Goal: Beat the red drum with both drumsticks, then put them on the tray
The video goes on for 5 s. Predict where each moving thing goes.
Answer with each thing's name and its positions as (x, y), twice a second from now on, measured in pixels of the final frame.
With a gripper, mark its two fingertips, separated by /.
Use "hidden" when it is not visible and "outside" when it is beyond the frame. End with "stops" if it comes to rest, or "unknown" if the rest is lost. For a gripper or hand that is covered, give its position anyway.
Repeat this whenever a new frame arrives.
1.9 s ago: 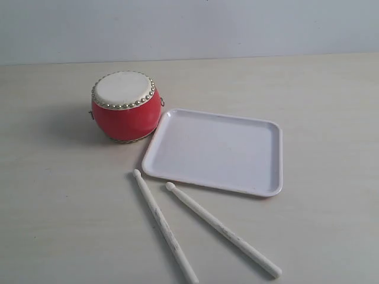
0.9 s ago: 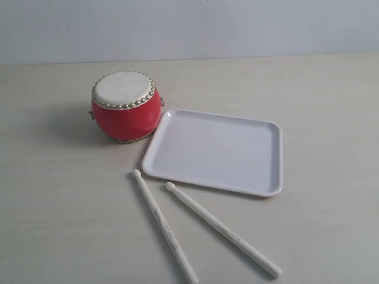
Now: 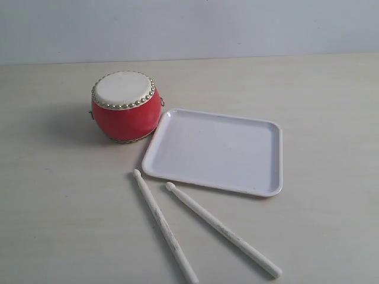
robot's left gripper: outside outside outside (19, 99)/(19, 99) (36, 94)/(36, 94) (113, 153)/(113, 153) (150, 214)/(150, 214) (164, 213)/(165, 213) (146, 228)/(185, 218) (148, 232)/(186, 223) (140, 238)/(178, 230)

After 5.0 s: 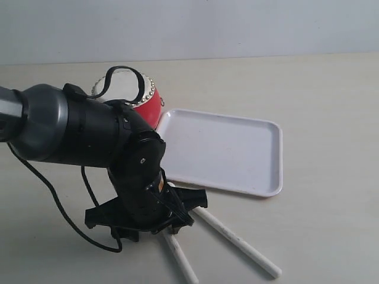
white drumstick: (164, 225) (148, 228) (133, 222) (111, 158) (89, 93) hidden hidden hidden hidden hidden hidden
white rectangular tray: (214, 151) (232, 147) stops
robot's left gripper: (140, 238)/(178, 230) (146, 236)/(157, 234) (134, 223)/(145, 223) (90, 150)/(103, 151) (85, 81)/(101, 85) (25, 76)/(43, 80) outside outside outside outside outside
robot's right gripper: outside outside outside outside outside outside outside outside (310, 85)/(310, 84) (238, 167)/(238, 167) (238, 203)/(242, 202)

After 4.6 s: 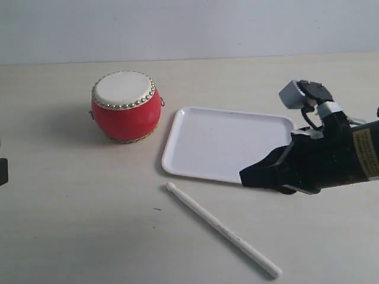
white drumstick: hidden hidden (0, 175) (0, 182) (0, 183) (0, 183) (0, 183) (0, 183) (0, 181) (0, 179) (0, 177)
white drumstick: (223, 230) (223, 230) (223, 230) (223, 230) (223, 230) (220, 234) (213, 240) (207, 247) (167, 182) (127, 117) (104, 79)
robot's left gripper: outside outside outside/(5, 186) outside/(3, 197) outside/(3, 197) outside/(5, 196) outside/(6, 196) outside/(7, 196) outside/(6, 191) stops
robot's right gripper: (240, 179)/(240, 179) (233, 209)/(242, 205) (219, 237)/(233, 224) (218, 240)/(232, 223) (231, 253)/(244, 236) (234, 252)/(244, 237) (236, 250)/(243, 242) (219, 263)/(225, 255) (162, 202)/(169, 194) (116, 117)/(126, 110) (112, 107)/(122, 100)

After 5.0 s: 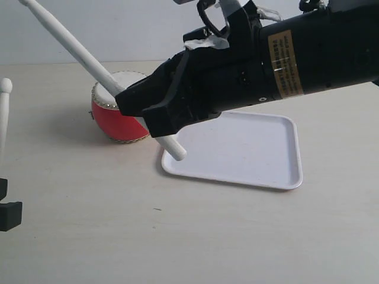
white drumstick: (0, 177) (0, 177) (0, 177) (0, 177) (13, 176) (14, 142) (16, 91) (31, 80) (51, 95) (51, 99) (46, 104)
white drumstick: (104, 79) (137, 86) (170, 93) (192, 133) (183, 131) (180, 129) (181, 125) (183, 117) (186, 106) (184, 91) (180, 92)
robot's left gripper: outside/(6, 189) outside/(6, 189) outside/(6, 189) outside/(6, 189) outside/(9, 189) (25, 162)/(39, 166) (2, 85)/(17, 90) (25, 96)/(37, 102) (47, 103)/(57, 109) (38, 96)/(48, 102) (38, 109)/(47, 116)
robot's right gripper: (112, 107)/(122, 100) (95, 76)/(106, 68) (192, 130)/(201, 121) (194, 149)/(203, 140) (183, 147)/(192, 139) (184, 145)/(193, 137) (184, 143)/(193, 135) (193, 133)/(200, 124) (198, 115)/(206, 106) (184, 96)/(191, 87) (182, 95)/(187, 87)

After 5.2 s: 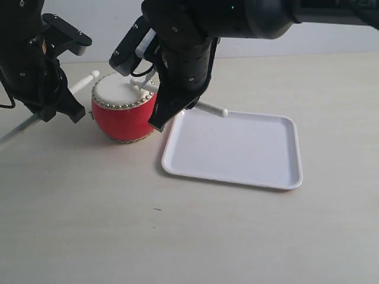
white drumstick: (47, 109) (55, 117) (60, 127) (58, 117) (57, 108) (55, 116) (70, 113) (107, 90) (145, 81) (185, 95) (210, 108)
white drumstick: (179, 98) (177, 95) (177, 88) (175, 90) (173, 91) (172, 91) (180, 87) (199, 76) (219, 78) (240, 97) (252, 114)
robot's left gripper: (41, 112)/(50, 118) (58, 120)/(67, 126) (54, 119)/(62, 125) (55, 125)/(63, 130) (53, 121)/(61, 127) (44, 102)/(53, 108) (54, 142)/(62, 148) (62, 108)/(71, 113) (172, 66)/(180, 65) (212, 89)/(221, 89) (212, 123)/(220, 123)
robot's right gripper: (185, 107)/(191, 99) (180, 101)/(186, 93) (183, 110)/(189, 102) (178, 105)/(185, 97) (177, 97)/(183, 89) (181, 124)/(187, 117) (182, 87)/(189, 79) (200, 82)/(207, 75) (214, 85)/(222, 79) (253, 115)/(261, 109) (256, 117)/(263, 112)

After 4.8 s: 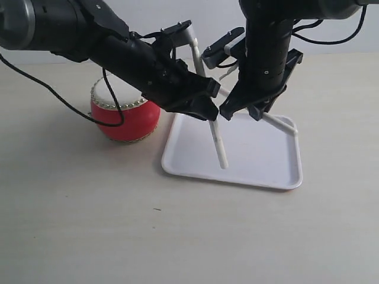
white drumstick: (208, 104) (212, 114) (211, 136) (210, 147) (208, 148) (204, 148) (191, 148) (184, 147) stops
white drumstick: (253, 109) (252, 122) (244, 136) (236, 150) (232, 156) stops
white rectangular tray: (232, 147) (232, 147) (226, 160) (222, 168) stops
robot's left gripper: (211, 117)/(219, 117) (213, 129)/(221, 128) (212, 146)/(220, 144) (211, 148)/(219, 146) (205, 150)/(224, 144) (208, 147)/(227, 142) (217, 98)/(238, 90) (204, 21)/(209, 19) outside outside outside
robot's right gripper: (257, 119)/(264, 113) (258, 119)/(266, 114) (251, 137)/(258, 132) (238, 162)/(244, 158) (234, 172)/(244, 166) (234, 171)/(248, 164) (232, 125)/(247, 118) (233, 88)/(245, 82) outside outside outside

